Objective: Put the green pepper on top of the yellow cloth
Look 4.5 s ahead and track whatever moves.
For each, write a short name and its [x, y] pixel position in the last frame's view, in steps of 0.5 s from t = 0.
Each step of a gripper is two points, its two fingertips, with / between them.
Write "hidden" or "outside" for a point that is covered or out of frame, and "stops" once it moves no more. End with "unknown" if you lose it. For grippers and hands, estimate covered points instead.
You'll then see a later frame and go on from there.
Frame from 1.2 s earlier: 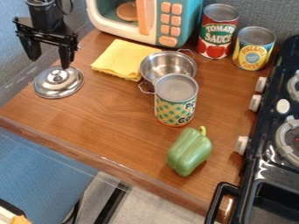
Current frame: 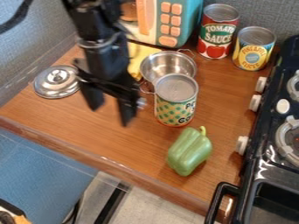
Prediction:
green pepper: [189, 151] [189, 151] [191, 150] [194, 149] [198, 148] [173, 109] [148, 70] [124, 31] [120, 38] [121, 52]
black robot gripper: [94, 110]/[126, 126] [124, 141]/[157, 164] [148, 158]/[182, 183] [163, 154]/[195, 175] [178, 149]/[209, 167] [155, 112]/[185, 125] [132, 75]/[160, 83] [110, 38]/[136, 41] [107, 44]/[132, 47] [108, 58]/[133, 61]

